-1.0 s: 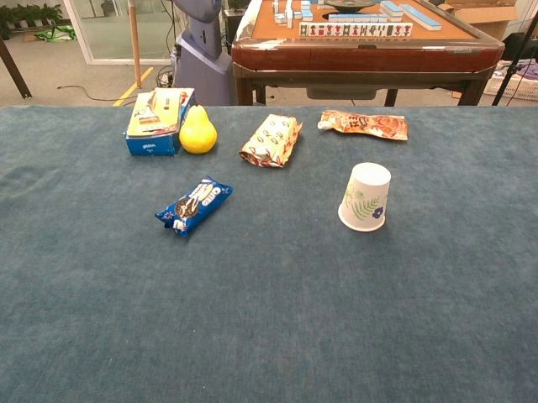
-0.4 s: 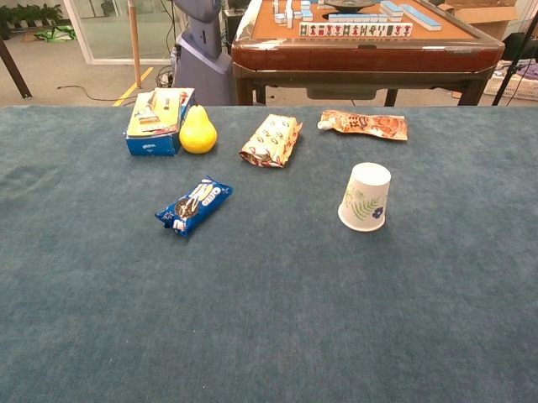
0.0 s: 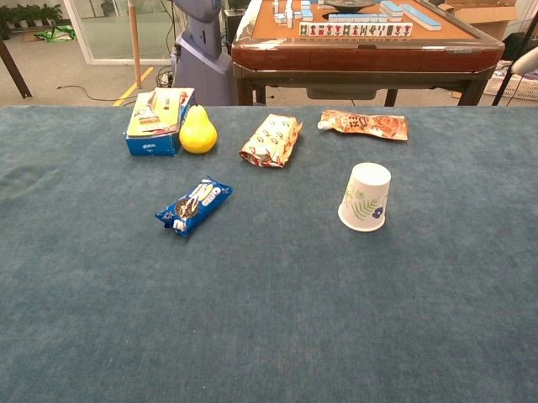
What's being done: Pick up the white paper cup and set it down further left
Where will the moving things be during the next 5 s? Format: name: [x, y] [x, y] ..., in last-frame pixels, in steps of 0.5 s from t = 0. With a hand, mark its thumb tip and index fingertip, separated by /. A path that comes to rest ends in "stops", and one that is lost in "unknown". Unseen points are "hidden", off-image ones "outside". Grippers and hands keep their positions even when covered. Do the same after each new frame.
white paper cup with floral print: [365, 197] [365, 197] [365, 197] [365, 197] [361, 194] [363, 175] [372, 170] [362, 180] stops
five-fingered robot hand: [536, 134]/[512, 71] [443, 172]/[393, 110] [394, 189]/[362, 149] [382, 191]/[353, 156] [375, 193]/[351, 165] [377, 174]/[353, 149] [382, 170]/[350, 151] [356, 184]/[296, 143] [377, 166]/[336, 114] [386, 186]/[356, 143] [377, 192]/[357, 159]

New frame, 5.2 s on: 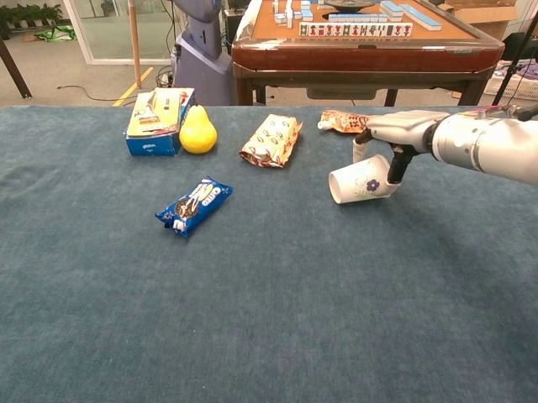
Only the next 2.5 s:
white paper cup with floral print: [362, 180] [351, 168] [336, 170] [328, 182] [325, 186] [325, 186]
five-fingered robot hand: [374, 194]/[357, 165] [366, 173]/[344, 153] [351, 167]/[324, 151] [347, 169]/[308, 151] [367, 157]/[310, 108] [470, 144]/[422, 65]

